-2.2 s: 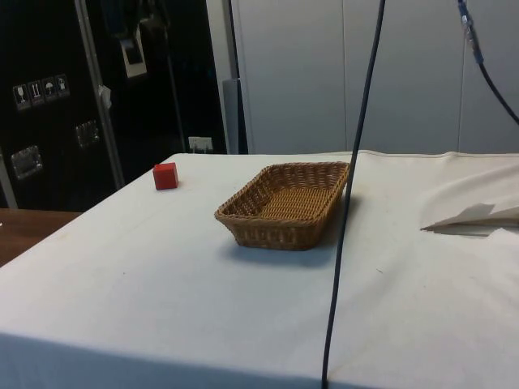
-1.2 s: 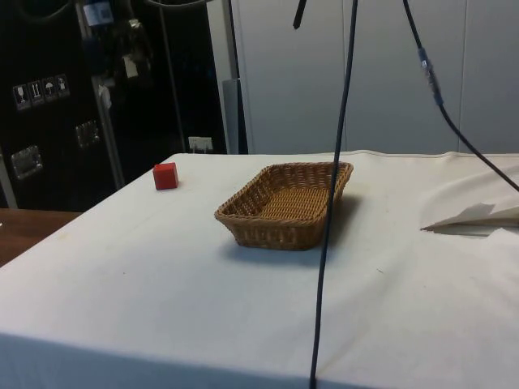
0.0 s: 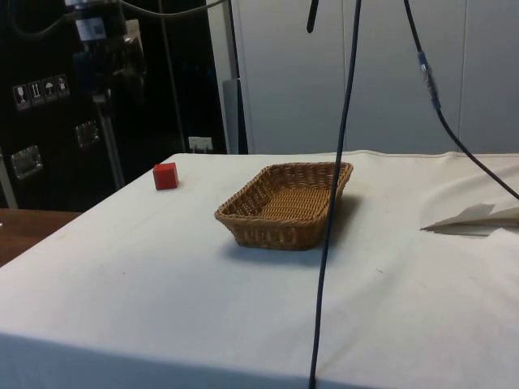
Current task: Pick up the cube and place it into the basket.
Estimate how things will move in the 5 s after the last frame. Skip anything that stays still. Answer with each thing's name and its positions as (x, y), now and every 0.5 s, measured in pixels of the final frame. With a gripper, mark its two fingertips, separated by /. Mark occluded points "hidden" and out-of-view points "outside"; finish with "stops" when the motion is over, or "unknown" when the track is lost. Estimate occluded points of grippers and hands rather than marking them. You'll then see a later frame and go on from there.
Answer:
black two-finger gripper: (107, 116)/(139, 103) (102, 126)/(135, 116) (103, 126)/(136, 114) (97, 132)/(131, 120) (113, 135)/(146, 122) (145, 143)/(174, 129) (162, 148)/(190, 133) (164, 162)/(192, 146) (166, 174)/(194, 157) (166, 175)/(196, 159) (160, 180)/(192, 165)

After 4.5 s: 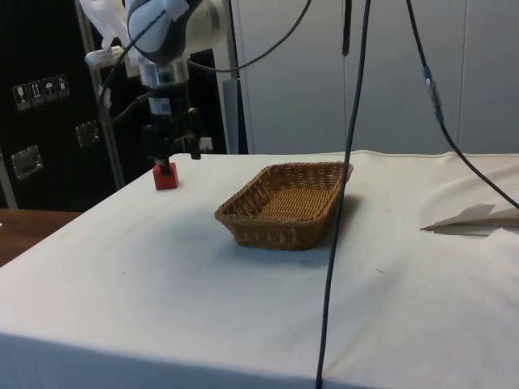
black two-finger gripper: (166, 175)/(196, 159) (160, 180)/(192, 165) (155, 182)/(189, 168) (152, 182)/(187, 168) (147, 190)/(182, 177) (149, 184)/(185, 170) (150, 172)/(185, 160) (145, 173)/(181, 161) (145, 179)/(181, 167) (145, 184)/(183, 172) (143, 185)/(181, 174)

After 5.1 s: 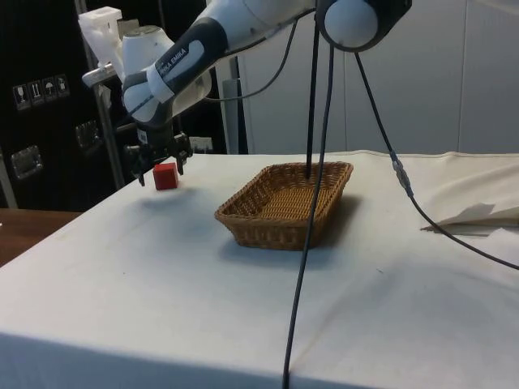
red cube: (165, 176) (165, 176) (165, 176) (165, 176) (167, 175) (171, 175) (168, 162) (162, 142) (153, 127) (147, 120) (138, 112)
black two-finger gripper: (143, 186)/(181, 174) (147, 186)/(186, 174) (149, 188)/(187, 177) (150, 186)/(188, 175) (154, 184)/(187, 174) (158, 183)/(183, 174) (156, 170)/(179, 161) (150, 149)/(174, 139) (140, 135)/(166, 125) (134, 129)/(160, 118) (125, 121)/(150, 110)

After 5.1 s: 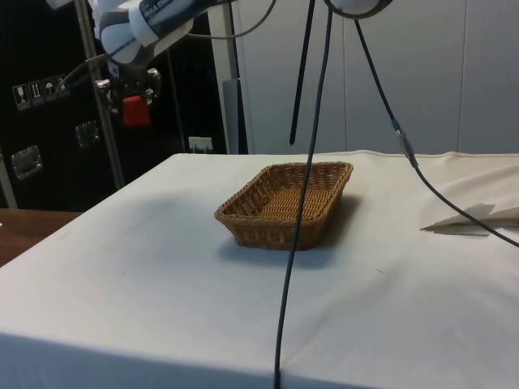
red cube: (135, 110) (129, 103) (120, 87) (115, 82) (110, 79) (107, 80) (106, 80) (103, 78) (100, 77) stops
black two-finger gripper: (122, 119)/(148, 109) (115, 112)/(142, 100) (106, 96)/(133, 84) (101, 90)/(128, 79) (96, 88)/(124, 76) (92, 89)/(121, 77) (90, 89)/(119, 77) (88, 87)/(117, 76) (85, 86)/(114, 75) stops

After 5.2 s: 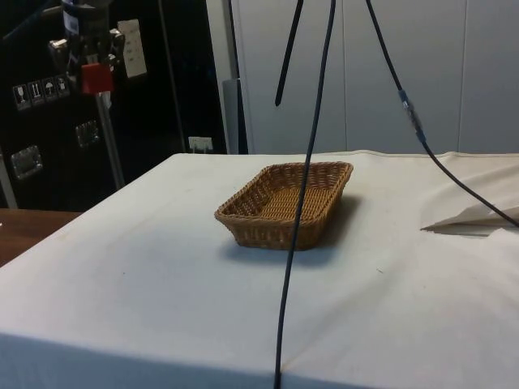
red cube: (97, 79) (97, 85) (97, 91) (98, 97) (98, 102) (99, 108) (101, 117) (106, 130) (111, 144) (113, 142) (113, 138)
black two-finger gripper: (81, 88)/(111, 76) (81, 94)/(111, 82) (82, 101)/(111, 88) (82, 107)/(111, 94) (83, 112)/(112, 98) (84, 118)/(112, 103) (86, 127)/(115, 112) (91, 141)/(120, 125) (96, 155)/(125, 138) (96, 154)/(126, 136) (96, 151)/(127, 133)

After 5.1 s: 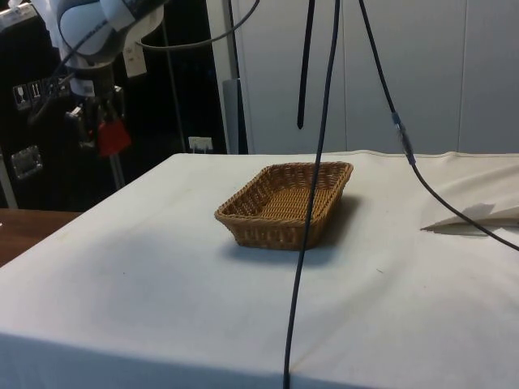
red cube: (114, 138) (113, 123) (109, 119) (105, 105) (103, 93) (104, 86) (106, 87) (109, 94) (112, 100) (113, 103) (114, 105)
black two-finger gripper: (96, 150)/(127, 132) (96, 135)/(127, 117) (92, 131)/(122, 113) (88, 117)/(118, 99) (86, 105)/(117, 87) (87, 98)/(118, 81) (89, 98)/(121, 82) (92, 105)/(124, 89) (94, 110)/(127, 95) (95, 113)/(128, 98) (96, 115)/(130, 100)

